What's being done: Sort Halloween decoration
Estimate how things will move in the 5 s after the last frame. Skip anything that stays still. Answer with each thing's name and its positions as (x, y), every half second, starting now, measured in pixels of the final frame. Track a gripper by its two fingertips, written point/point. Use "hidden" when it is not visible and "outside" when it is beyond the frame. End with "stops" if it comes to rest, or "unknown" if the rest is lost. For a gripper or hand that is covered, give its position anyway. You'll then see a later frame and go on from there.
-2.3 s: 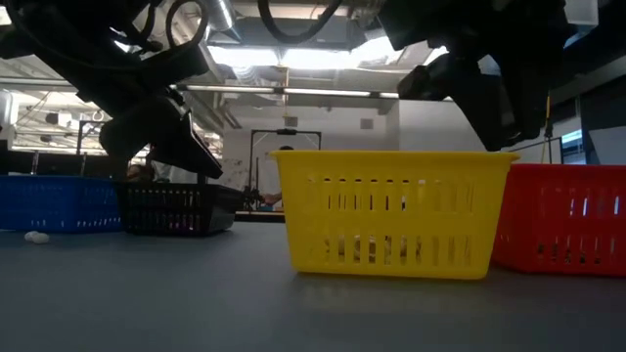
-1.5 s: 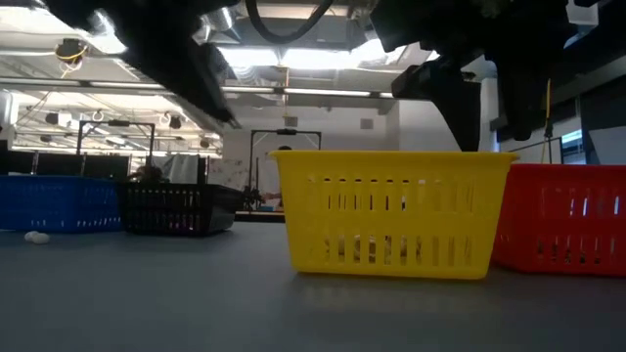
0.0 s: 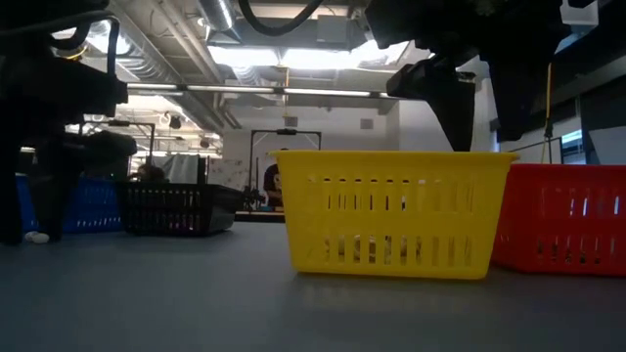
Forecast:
small white decoration: (37, 238) (35, 238) (32, 238) (48, 185) (83, 149) (78, 166) hidden hidden hidden hidden hidden
robot's left gripper: (48, 240)/(13, 245) (34, 248)/(16, 250) (26, 244)/(26, 244) (44, 189)/(43, 189) (80, 149)/(80, 149) (71, 164)/(70, 164) (84, 163)/(72, 167) (103, 165)/(89, 172) (107, 165)/(94, 172) (113, 167)/(100, 173) (115, 167)/(102, 173)
robot's right gripper: (514, 141)/(466, 156) (513, 141)/(466, 156) (513, 141)/(466, 156) (513, 141)/(466, 156) (514, 141)/(466, 156) (514, 141)/(466, 156) (514, 141)/(466, 156) (532, 140)/(480, 155) (447, 169)/(421, 175) (385, 200)/(364, 199) (383, 220)/(362, 218)

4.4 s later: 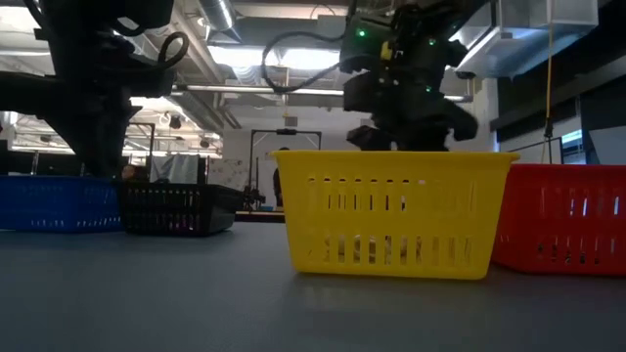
robot's right gripper: (393, 199)/(371, 199) (382, 215)/(360, 213) (394, 227)/(368, 226) (396, 239)/(370, 236) (399, 247)/(372, 243) (395, 248)/(377, 246) (392, 249)/(380, 247) (384, 211)/(374, 211) (387, 155)/(378, 162) (461, 147)/(444, 156) (522, 155)/(498, 163)

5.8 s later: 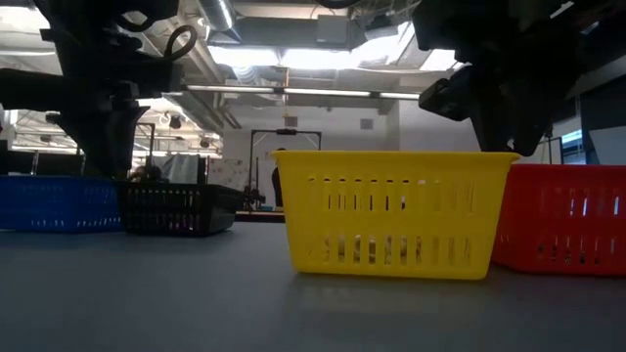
robot's left gripper: (124, 169)/(112, 175) (136, 169)/(125, 175) (202, 148)/(192, 145) (233, 69)/(217, 47) (217, 58)/(196, 33) (235, 66)/(223, 45) outside outside outside outside outside
robot's right gripper: (522, 155)/(498, 163) (514, 157)/(489, 165) (519, 154)/(474, 167) (491, 140)/(448, 156) (480, 134)/(438, 151) (559, 137)/(500, 153) (547, 130)/(498, 147) (494, 105)/(453, 126) (460, 53)/(424, 85) (459, 42)/(421, 78) (459, 42)/(421, 79)

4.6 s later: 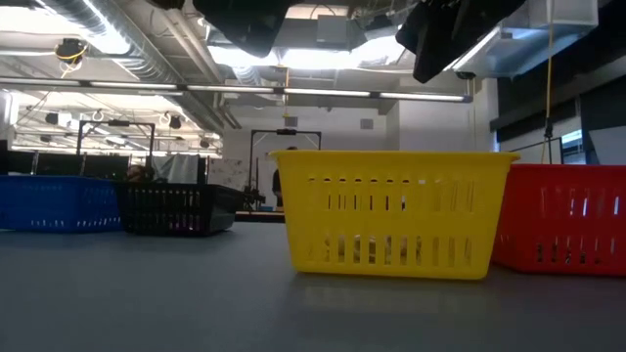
robot's left gripper: outside outside outside outside outside (96, 28)/outside (117, 247)/outside (214, 259)/outside (299, 313)/outside outside outside
robot's right gripper: (460, 42)/(421, 78) (459, 42)/(421, 79) (451, 50)/(412, 79) (480, 29)/(429, 65) outside/(526, 20) outside outside outside outside stops

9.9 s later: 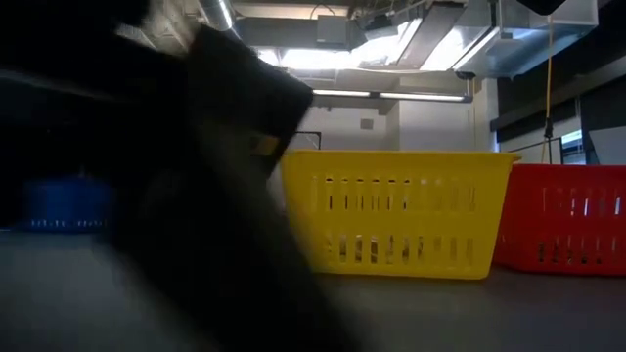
robot's left gripper: outside (444, 293)/(446, 337) (502, 143)/(523, 115) outside outside outside outside outside stops

